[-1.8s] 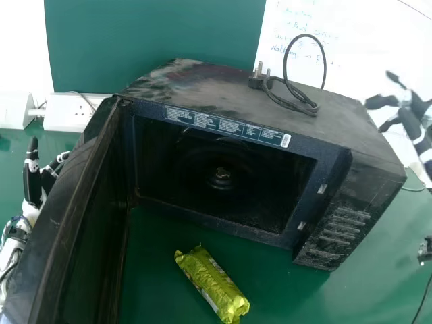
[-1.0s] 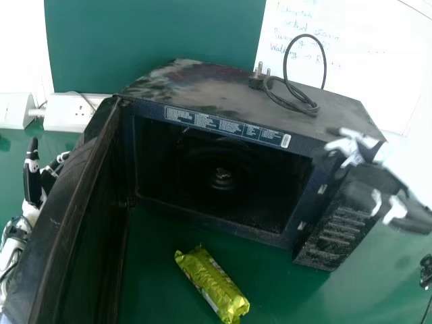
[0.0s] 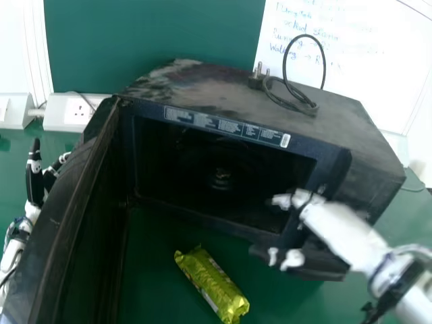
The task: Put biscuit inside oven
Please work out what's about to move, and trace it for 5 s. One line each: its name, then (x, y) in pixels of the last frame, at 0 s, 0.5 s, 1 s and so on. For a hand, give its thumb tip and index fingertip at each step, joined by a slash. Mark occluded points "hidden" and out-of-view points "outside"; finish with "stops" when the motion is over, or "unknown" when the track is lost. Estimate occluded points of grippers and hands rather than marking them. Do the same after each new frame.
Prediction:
green biscuit packet: (213, 285) (213, 285) (213, 285) (213, 285) (213, 285) (213, 285) (213, 285) (212, 285) (212, 284) (208, 284) (203, 281)
right robot hand: (250, 250)/(266, 203) (220, 273)/(243, 229) (210, 279)/(240, 240) (198, 283)/(235, 246) (197, 292)/(235, 257) (201, 302)/(236, 269) (203, 307)/(234, 275) (199, 303)/(230, 273) (197, 296)/(222, 271) (191, 292)/(213, 269) (186, 287)/(207, 265)

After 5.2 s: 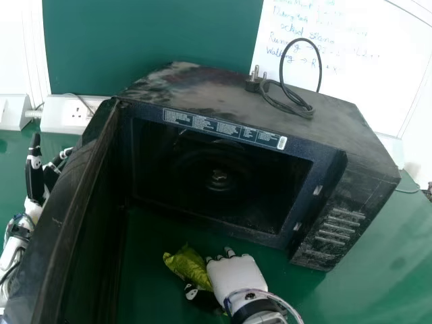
green biscuit packet: (202, 280) (203, 279) (207, 278) (214, 276) (221, 263) (226, 243) (223, 224) (213, 203) (204, 189) (204, 178) (209, 166)
right robot hand: (186, 283)/(205, 263) (186, 281)/(205, 261) (190, 280)/(210, 261) (197, 275)/(218, 259) (203, 262)/(227, 245) (208, 239)/(232, 223) (205, 219)/(230, 203) (198, 199)/(223, 182) (190, 188)/(212, 170) (191, 179)/(211, 162) (196, 167)/(215, 150)

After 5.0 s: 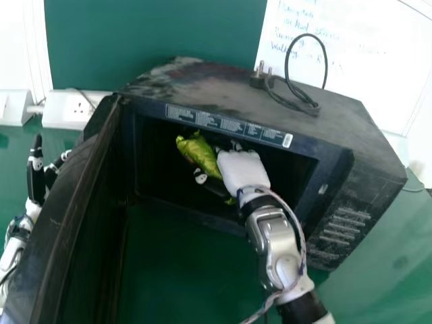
green biscuit packet: (209, 166) (217, 160) (219, 160) (207, 175) (203, 179) stops
black microwave door: (80, 239) (80, 239) (80, 239) (80, 239) (80, 239) (80, 239) (80, 239) (80, 239) (80, 239) (129, 236) (179, 232)
left robot hand: (38, 135)/(77, 151) (38, 135)/(77, 151) (38, 135)/(77, 151) (38, 136)/(76, 152) (38, 138)/(76, 152) (37, 138)/(76, 153) (38, 138)/(77, 153) (36, 136)/(76, 151) (50, 139)/(80, 158) (71, 151)/(97, 165) (93, 164)/(113, 171)
right robot hand: (196, 167)/(215, 150) (205, 160)/(224, 144) (207, 160)/(225, 144) (198, 169)/(225, 152) (197, 182)/(226, 162) (212, 193)/(234, 167) (233, 198)/(253, 161) (330, 144)/(318, 122) (371, 106)/(356, 101) (377, 104)/(363, 102) (383, 103)/(369, 102)

